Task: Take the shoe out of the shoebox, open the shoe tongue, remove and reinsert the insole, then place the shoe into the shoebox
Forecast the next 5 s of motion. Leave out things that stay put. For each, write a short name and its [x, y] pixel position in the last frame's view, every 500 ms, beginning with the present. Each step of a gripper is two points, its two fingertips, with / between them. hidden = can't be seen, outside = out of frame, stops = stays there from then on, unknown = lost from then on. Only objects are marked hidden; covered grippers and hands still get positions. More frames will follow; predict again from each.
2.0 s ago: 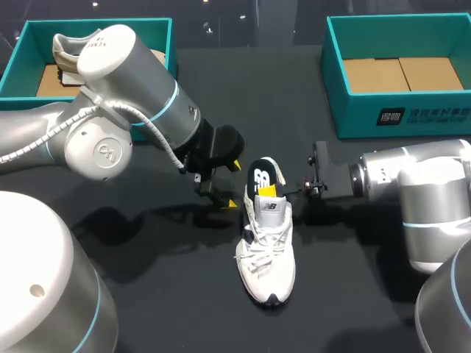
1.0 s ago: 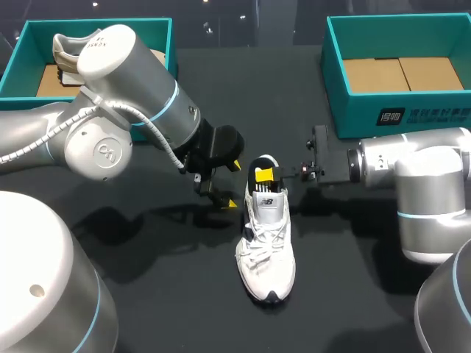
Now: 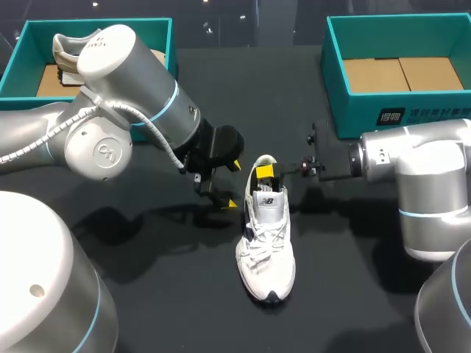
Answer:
robot's left gripper: [236, 173]/[233, 206] [236, 173]/[233, 206] [232, 166]/[226, 199] [203, 149]/[194, 183] [182, 132]/[166, 164] [161, 112]/[138, 140] [160, 110]/[137, 138] [160, 110]/[137, 138] [160, 110]/[137, 138] [153, 100]/[129, 126] [153, 94]/[128, 118]
robot's right gripper: [256, 174]/[258, 174] [256, 185]/[256, 185] [257, 174]/[262, 174] [275, 162]/[285, 165] [305, 150]/[317, 156] [310, 137]/[325, 144] [293, 137]/[293, 137] [269, 137]/[269, 137] [252, 143]/[252, 143] [255, 157]/[255, 157] [260, 170]/[261, 170]

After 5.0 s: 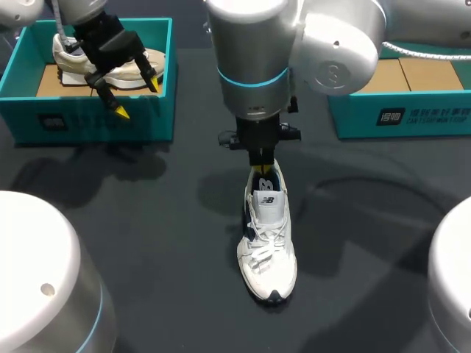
robot's right gripper: [260, 170]/[261, 170] [267, 176]/[267, 176] [262, 183]/[262, 183] [275, 190]/[275, 190] [273, 197]/[273, 197] [280, 196]/[281, 196] [273, 203]/[273, 203] [276, 192]/[276, 192] [277, 203]/[277, 203] [267, 192]/[267, 192] [271, 204]/[271, 204]

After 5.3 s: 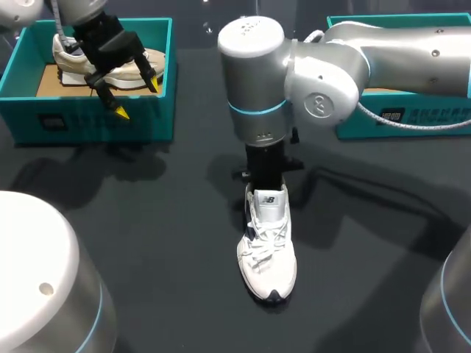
robot's right gripper: [271, 205]/[271, 205] [265, 199]/[274, 197] [252, 204]/[280, 201] [244, 204]/[285, 200] [245, 203]/[287, 198] [245, 210]/[285, 206] [245, 218]/[280, 216] [256, 241]/[274, 241] [263, 227]/[276, 226] [265, 209]/[275, 208] [265, 203]/[275, 201]

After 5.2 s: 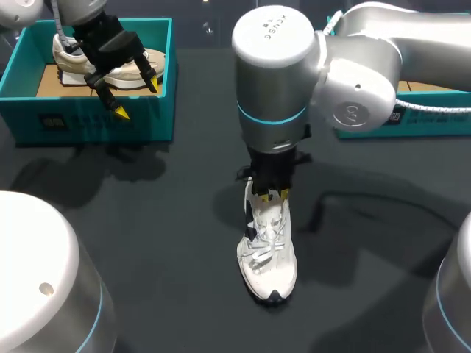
robot's right gripper: [266, 198]/[277, 196] [261, 196]/[270, 193] [251, 186]/[275, 163] [255, 184]/[273, 152] [255, 174]/[259, 139] [265, 178]/[263, 145] [266, 184]/[264, 152] [268, 188]/[266, 159] [264, 186]/[263, 162] [262, 179]/[262, 170] [268, 170]/[268, 164]

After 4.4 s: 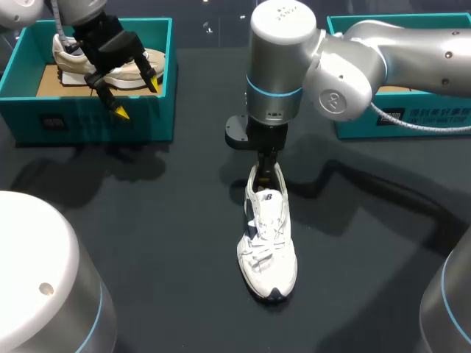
white sneaker with navy trim: [267, 231] [267, 226] [286, 206] [311, 182] [365, 129] [420, 89] [448, 65] [460, 47] [465, 36] [445, 31] [434, 32]
robot's right gripper: [263, 181]/[262, 168] [264, 174]/[265, 168] [286, 140]/[285, 134] [294, 131]/[293, 124] [346, 70]/[344, 64] [406, 29]/[403, 23] [419, 20]/[416, 14] outside outside outside outside

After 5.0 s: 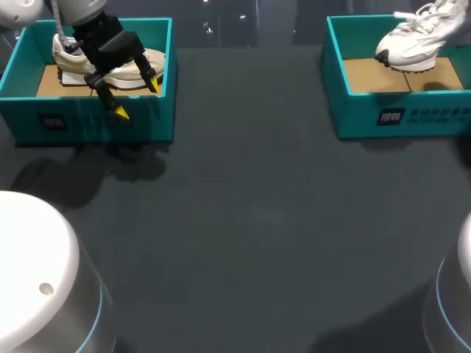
white sneaker with navy trim: [434, 32] [424, 33] [419, 43] [416, 59] [415, 71] [414, 81] [413, 85] [411, 89] stops
robot's right gripper: outside outside outside outside outside outside [465, 82]/outside [460, 88]/[467, 86] [457, 93]/[466, 91] [453, 90]/[470, 86] [446, 78]/outside

